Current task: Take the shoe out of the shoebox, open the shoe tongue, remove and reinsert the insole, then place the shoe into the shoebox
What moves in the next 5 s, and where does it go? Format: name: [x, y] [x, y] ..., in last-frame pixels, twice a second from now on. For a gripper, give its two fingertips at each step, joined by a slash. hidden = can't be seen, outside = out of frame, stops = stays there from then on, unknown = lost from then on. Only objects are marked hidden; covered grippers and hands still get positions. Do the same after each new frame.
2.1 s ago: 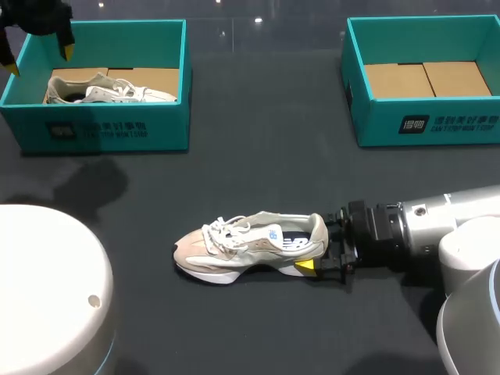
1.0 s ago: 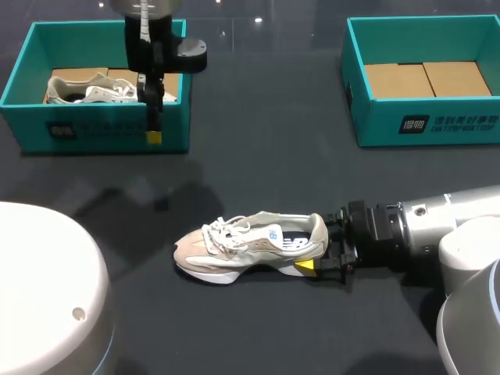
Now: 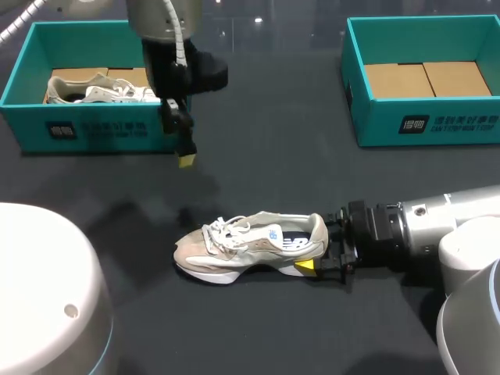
robot's left gripper: [171, 137]/[186, 165] [187, 186]/[225, 208] [197, 199]/[245, 211] [210, 210]/[259, 215] [236, 221]/[283, 223] [251, 229]/[289, 232] [251, 233]/[289, 238] [246, 239]/[277, 243] [241, 236]/[267, 239] [239, 233]/[256, 234] [248, 229]/[249, 229]

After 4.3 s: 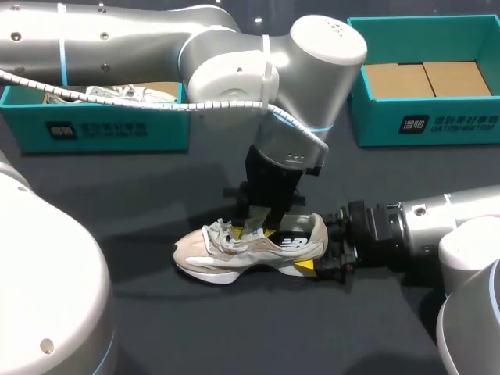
robot's left gripper: [240, 234]/[260, 236] [248, 231]/[249, 231] [239, 231]/[244, 231] [243, 230]/[248, 230] [223, 230]/[224, 230] [194, 238]/[196, 238] [188, 249]/[190, 248] [174, 247]/[191, 244] [176, 227]/[197, 224] [197, 198]/[220, 199] [233, 187]/[248, 193]

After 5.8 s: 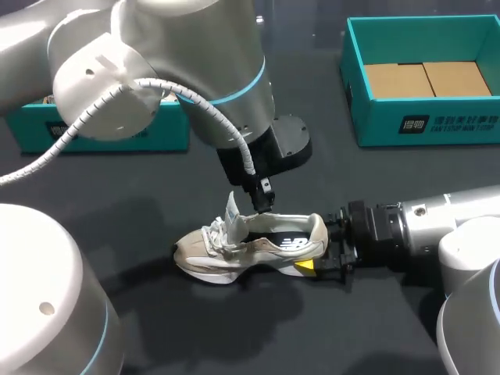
robot's left gripper: [266, 209]/[266, 209] [277, 222]/[277, 222] [276, 226]/[276, 226] [285, 226]/[284, 226] [293, 230]/[293, 230] [287, 239]/[287, 239] [275, 248]/[275, 248] [267, 252]/[267, 254] [267, 246]/[266, 260] [268, 245]/[268, 256] [270, 246]/[270, 248]

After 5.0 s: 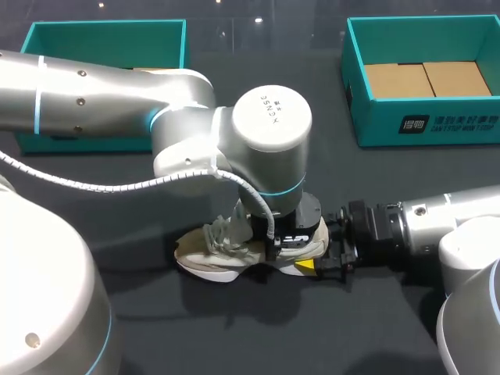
blue and black insole: [252, 245] [252, 243] [252, 240] [256, 237] [262, 233] [267, 230] [272, 230] stops
robot's left gripper: [270, 246]/[270, 248] [267, 242]/[267, 244] [261, 239]/[261, 240] [258, 230]/[258, 231] [272, 222]/[272, 223] [283, 216]/[283, 218] [290, 207]/[292, 224] [289, 195]/[297, 237] [285, 192]/[296, 233] [291, 197]/[302, 235] [296, 210]/[303, 232]

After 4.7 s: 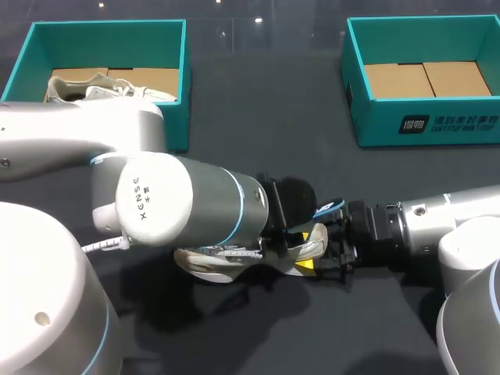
blue and black insole: [273, 230] [273, 230] [273, 229] [276, 226] [283, 220] [298, 207] [322, 189] [349, 170] [349, 166] [334, 163] [318, 160]
robot's left gripper: [294, 202]/[303, 233] [296, 213]/[303, 232] [299, 214]/[305, 230] [305, 218]/[306, 220] [313, 211]/[314, 213] [326, 195]/[327, 197] [353, 175]/[354, 177] [376, 158]/[377, 159] [376, 154]/[377, 156] [366, 153]/[367, 154] [347, 145]/[349, 146]

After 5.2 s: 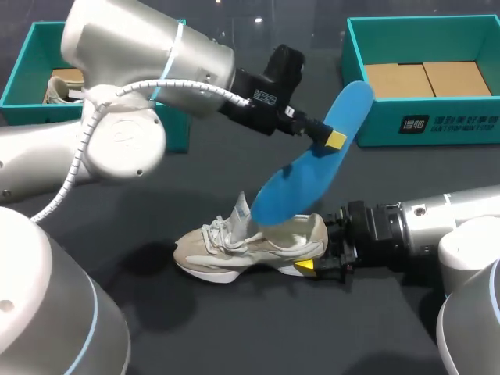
blue and black insole: [312, 159] [316, 145] [315, 125] [304, 133] [306, 121] [297, 123] [282, 105] [272, 108] [263, 115] [256, 124] [254, 126]
robot's left gripper: [341, 141]/[342, 141] [339, 129]/[339, 130] [335, 111]/[335, 112] [327, 118]/[327, 119] [329, 97]/[329, 98] [317, 106]/[318, 107] [305, 82]/[306, 83] [290, 87]/[290, 87] [284, 96]/[285, 97] [277, 105]/[277, 106] [276, 106]/[276, 107]

